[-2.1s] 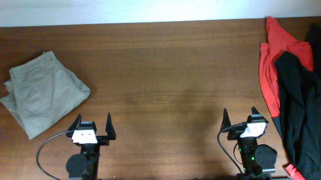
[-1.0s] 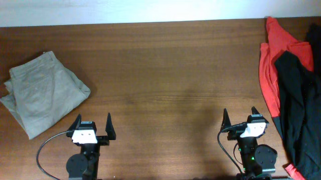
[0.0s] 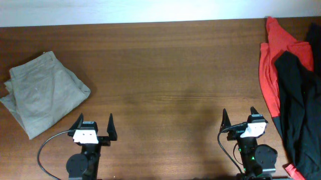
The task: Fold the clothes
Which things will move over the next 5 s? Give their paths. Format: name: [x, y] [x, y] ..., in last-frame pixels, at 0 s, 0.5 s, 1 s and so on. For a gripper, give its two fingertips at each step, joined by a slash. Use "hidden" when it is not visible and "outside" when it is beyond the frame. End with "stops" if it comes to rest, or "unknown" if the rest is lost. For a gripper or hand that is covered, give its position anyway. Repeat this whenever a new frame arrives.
black shorts: [302, 109] [302, 109] [302, 109] [302, 109] [302, 109] [275, 101] [241, 92] [234, 90] [214, 88] [135, 82] [137, 82]
robot's left gripper: [80, 115]/[108, 114] [82, 107]/[110, 107] [85, 110]/[111, 110] [85, 110]/[111, 110] [85, 110]/[111, 110] [85, 110]/[111, 109] [97, 105]/[121, 105] [172, 117]/[190, 117] [180, 120]/[180, 120] [89, 113]/[108, 96] [94, 142]/[113, 127]
robot's right gripper: [225, 110]/[251, 108] [233, 101]/[261, 102] [277, 102]/[300, 113] [286, 106]/[299, 118] [291, 114]/[292, 114] [221, 73]/[221, 73] [221, 64]/[246, 66] [254, 75]/[280, 84] [253, 76]/[279, 85] [244, 87]/[269, 96] [186, 117]/[204, 119]

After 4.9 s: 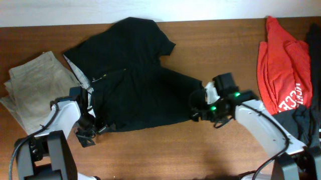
black shorts: [134, 82] [146, 86] [158, 90] [157, 91] [157, 92] [159, 87] [171, 61] [197, 29] [178, 77] [176, 93] [169, 86]
robot's left gripper: [93, 142]/[113, 128] [96, 139]/[113, 125] [124, 138]/[138, 126] [127, 152]/[140, 133] [130, 145]/[134, 138] [105, 120]/[105, 120] [90, 66]/[90, 66] outside [129, 99]/[129, 99] [119, 130]/[119, 130] [99, 85]/[101, 82]
robot's right gripper: [191, 117]/[210, 118] [209, 113]/[209, 113] [233, 118]/[234, 118] [234, 117]/[234, 118] [234, 119]/[235, 120] [249, 96]/[249, 96] [279, 51]/[279, 51] outside [266, 96]/[266, 96] [256, 94]/[256, 94] [204, 42]/[210, 43]

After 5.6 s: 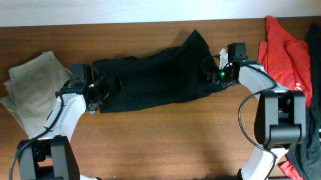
black shorts: [161, 79] [167, 81] [173, 84] [178, 86] [180, 88] [143, 92] [148, 99] [164, 102] [164, 102] [170, 106] [180, 111]
robot's left gripper: [95, 103]/[110, 85] [95, 101]/[110, 84] [116, 87]/[118, 85] [102, 102]/[117, 88] [124, 99]/[124, 99] [102, 78]/[103, 77] [117, 80]/[117, 79] [168, 90]/[184, 88] [133, 64]/[150, 61] [119, 114]/[138, 111] [139, 83]/[159, 79]
robot's right gripper: [206, 79]/[221, 80] [227, 94]/[242, 96] [223, 81]/[240, 83] [213, 81]/[222, 81] [210, 80]/[214, 79] [139, 114]/[139, 114] [193, 92]/[195, 91] [196, 111]/[198, 110] [191, 87]/[194, 87] [188, 110]/[194, 109] [202, 70]/[219, 69]

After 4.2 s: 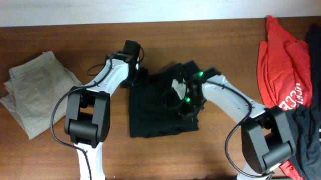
black shorts: [164, 102] [174, 108] [186, 117] [196, 126] [194, 124] [154, 103] [53, 67] [46, 84] [44, 86] stops
robot's left gripper: [130, 83]/[146, 80] [122, 111]/[142, 107] [153, 92]/[171, 89] [175, 106]/[187, 103] [186, 118]/[194, 120] [137, 84]/[137, 84] [21, 72]/[21, 72] [9, 103]/[33, 85] [89, 81]/[114, 78] [76, 97]/[107, 99] [79, 135]/[109, 137]
robot's right gripper: [176, 117]/[179, 116] [200, 92]/[211, 91] [202, 72]/[219, 70] [203, 73]/[220, 71] [203, 74]/[220, 72] [245, 70]/[263, 74] [245, 71]/[263, 74] [245, 71]/[263, 74] [229, 69]/[254, 71] [236, 101]/[264, 100] [224, 130]/[249, 130]

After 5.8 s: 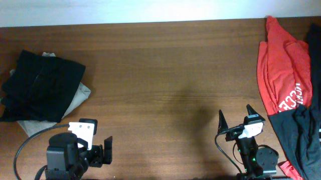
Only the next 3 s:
robot's left gripper: [79, 135]/[109, 137] [79, 135]/[109, 137] [78, 133]/[109, 135] [81, 113]/[111, 116] [85, 112]/[113, 116] stops

